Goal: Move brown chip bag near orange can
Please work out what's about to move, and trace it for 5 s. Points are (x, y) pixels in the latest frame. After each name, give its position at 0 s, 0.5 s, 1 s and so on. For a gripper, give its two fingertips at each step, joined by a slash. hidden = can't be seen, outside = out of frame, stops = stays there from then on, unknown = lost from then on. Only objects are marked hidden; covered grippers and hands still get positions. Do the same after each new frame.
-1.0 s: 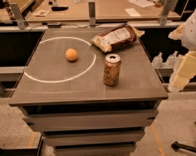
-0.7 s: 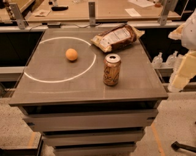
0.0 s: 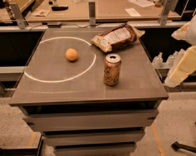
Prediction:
robot gripper with yellow fingers: (169, 83)/(173, 35) (165, 76)/(176, 34) (158, 70)/(174, 29) (150, 61)/(170, 21) (145, 56)/(164, 18) (141, 51)/(158, 15) (137, 50)/(151, 15) (132, 48)/(144, 15) (123, 48)/(136, 16) (116, 49)/(125, 20) (112, 47)/(116, 21)

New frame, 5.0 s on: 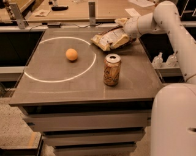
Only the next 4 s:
brown chip bag: (116, 37) (116, 36) (116, 34) (117, 34) (119, 35) (127, 39) (133, 44) (138, 50) (142, 55)
robot gripper with yellow fingers: (112, 47)/(116, 21) (110, 41)/(112, 28) (110, 36)/(110, 30) (113, 34)/(111, 30) (118, 33)/(116, 29) (127, 35)/(125, 30) (132, 37)/(131, 33) (135, 40)/(135, 35) (138, 43)/(139, 38)

